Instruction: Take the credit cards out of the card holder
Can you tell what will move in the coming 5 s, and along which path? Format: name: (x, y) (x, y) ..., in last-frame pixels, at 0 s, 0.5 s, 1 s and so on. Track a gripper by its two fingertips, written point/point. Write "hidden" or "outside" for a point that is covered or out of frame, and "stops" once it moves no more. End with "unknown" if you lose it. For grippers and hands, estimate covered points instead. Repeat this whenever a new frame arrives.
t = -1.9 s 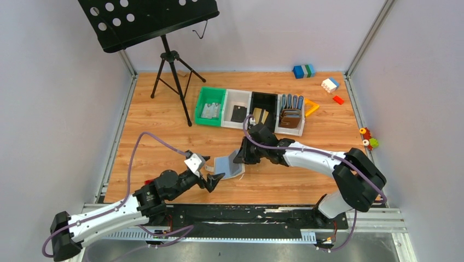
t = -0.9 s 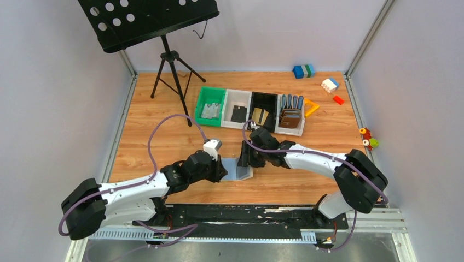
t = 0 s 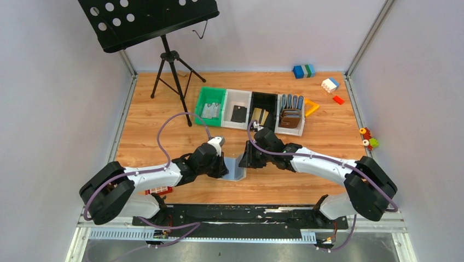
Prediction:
robot's left gripper: (228, 171)/(228, 171) (231, 171)/(231, 171) (229, 169)/(239, 170) (230, 170)/(239, 171) (229, 169)/(235, 170) (228, 173)/(228, 173) (228, 173)/(228, 173) (228, 173)/(228, 173) (227, 174)/(227, 174) (226, 174)/(226, 174) (213, 174)/(223, 175)
robot's right gripper: (240, 165)/(243, 165) (241, 165)/(241, 165) (241, 166)/(241, 166) (240, 167)/(240, 167) (241, 166)/(241, 166) (238, 166)/(238, 166) (240, 166)/(240, 166) (244, 172)/(250, 173) (238, 171)/(246, 172) (243, 170)/(243, 170) (244, 167)/(245, 167)

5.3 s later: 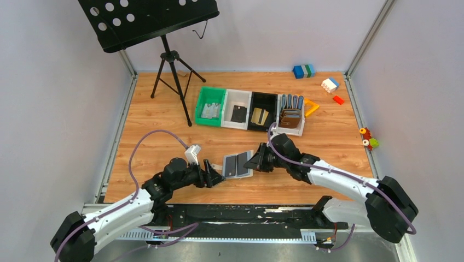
light blue card holder: (238, 164) (242, 159) (244, 153) (244, 150) (243, 150) (242, 151) (240, 152) (233, 156) (233, 159) (236, 155) (238, 154)
black credit card with chip: (231, 166) (234, 159) (236, 152) (235, 149) (234, 149) (233, 149) (233, 150) (229, 154) (228, 157) (230, 153) (231, 151)
plain black credit card: (243, 164) (247, 159) (249, 152) (248, 150) (249, 150) (249, 150) (248, 154) (241, 159) (241, 162) (245, 157) (246, 156)
robot's left gripper: (215, 177)/(225, 177) (221, 172)/(229, 169) (224, 166)/(229, 160) (226, 163)/(231, 157) (227, 162)/(231, 156) (230, 154)/(230, 151) (229, 150)/(229, 150) (224, 155)/(224, 155) (223, 160)/(223, 160) (225, 155)/(225, 155) (226, 154)/(226, 154)
robot's right gripper: (245, 166)/(246, 166) (249, 161)/(249, 161) (253, 154)/(253, 154) (251, 153)/(252, 153) (251, 152)/(252, 152) (253, 154)/(253, 154) (254, 154)/(255, 155) (258, 158)/(263, 159) (243, 159)/(246, 161) (239, 158)/(240, 159) (236, 156)/(238, 157)

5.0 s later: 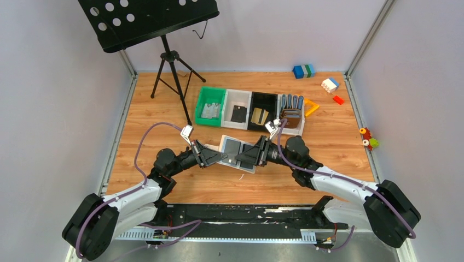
light blue card holder: (238, 153) (239, 154) (241, 153) (236, 153) (225, 160) (222, 164) (221, 164) (221, 162) (228, 149) (233, 140) (237, 139)
black credit card with chip: (231, 151) (233, 151) (235, 151) (237, 145) (241, 130) (240, 113) (240, 112) (236, 113) stops
plain black credit card: (246, 156) (248, 156) (251, 156) (245, 156) (232, 163) (226, 166) (226, 166) (227, 165) (237, 152) (244, 143) (248, 141)
robot's left gripper: (226, 154)/(226, 154) (227, 154)/(227, 154) (227, 153)/(227, 153) (224, 151)/(224, 151) (215, 159)/(215, 159) (211, 164)/(211, 164) (211, 164)/(211, 164) (211, 163)/(211, 163) (219, 149)/(219, 149) (220, 140)/(220, 140) (220, 140)/(219, 140)
robot's right gripper: (236, 156)/(238, 157) (236, 154)/(236, 154) (239, 155)/(239, 155) (244, 154)/(244, 154) (246, 135)/(246, 135) (240, 112)/(240, 112) (238, 109)/(241, 109) (238, 120)/(256, 119) (246, 149)/(260, 148) (246, 147)/(251, 146) (248, 144)/(248, 144)

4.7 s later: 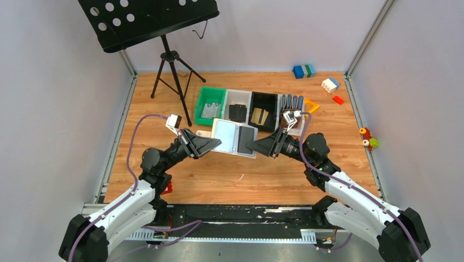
light blue card holder: (234, 138) (239, 139) (239, 144) (231, 150) (226, 151) (226, 148) (226, 146) (225, 150) (224, 152) (228, 154) (232, 152)
plain black credit card: (246, 140) (249, 141) (247, 145) (240, 149) (235, 151) (234, 149) (233, 147) (233, 150) (232, 152) (236, 154) (240, 153)
robot's left gripper: (219, 139)/(219, 139) (217, 140)/(219, 138) (216, 143)/(219, 144) (226, 148)/(228, 149) (227, 149)/(228, 150) (226, 145)/(226, 145) (226, 144)/(226, 144) (226, 148)/(227, 148) (225, 150)/(225, 150) (218, 154)/(218, 154) (212, 170)/(220, 171)
robot's right gripper: (247, 145)/(249, 144) (251, 145)/(251, 145) (252, 149)/(252, 149) (241, 155)/(241, 155) (240, 154)/(240, 154) (239, 151)/(239, 151) (237, 152)/(237, 152) (236, 155)/(237, 155) (236, 156)/(236, 156) (241, 158)/(241, 158) (248, 156)/(248, 156)

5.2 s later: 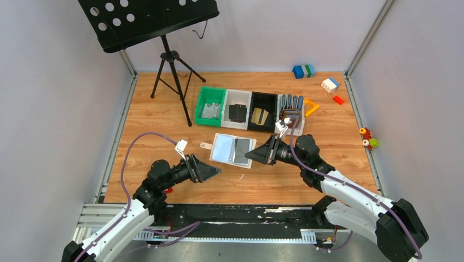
light blue card holder: (233, 151) (226, 152) (224, 150) (223, 148) (223, 147) (224, 149) (232, 151) (229, 155) (225, 156) stops
plain black credit card: (241, 151) (235, 153) (233, 152) (232, 151) (231, 150) (231, 151) (238, 152) (236, 156) (233, 157) stops
robot's left gripper: (214, 169)/(220, 168) (218, 154)/(221, 153) (218, 150)/(218, 150) (218, 149)/(218, 149) (218, 149)/(218, 149) (218, 150)/(218, 150) (202, 153)/(211, 151) (223, 154)/(225, 154) stops
robot's right gripper: (246, 155)/(246, 155) (240, 157)/(240, 157) (238, 155)/(239, 155) (238, 154)/(238, 154) (232, 152)/(233, 152) (235, 155)/(235, 155) (242, 156)/(243, 156) (240, 160)/(240, 160) (237, 160)/(237, 160) (236, 162)/(236, 162) (236, 164)/(236, 164)

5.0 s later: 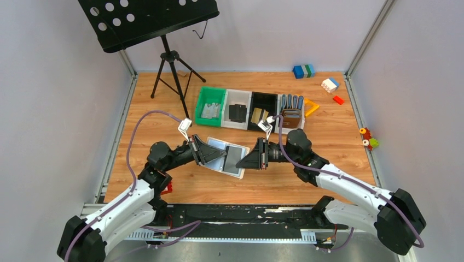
robot's right gripper: (237, 164)/(237, 164) (239, 161)/(239, 161) (235, 163)/(235, 163) (234, 167)/(234, 166) (237, 165)/(237, 165) (237, 165)/(237, 165) (236, 166)/(236, 166) (239, 162)/(239, 162) (240, 162)/(240, 162) (239, 163)/(239, 163) (245, 159)/(245, 159)

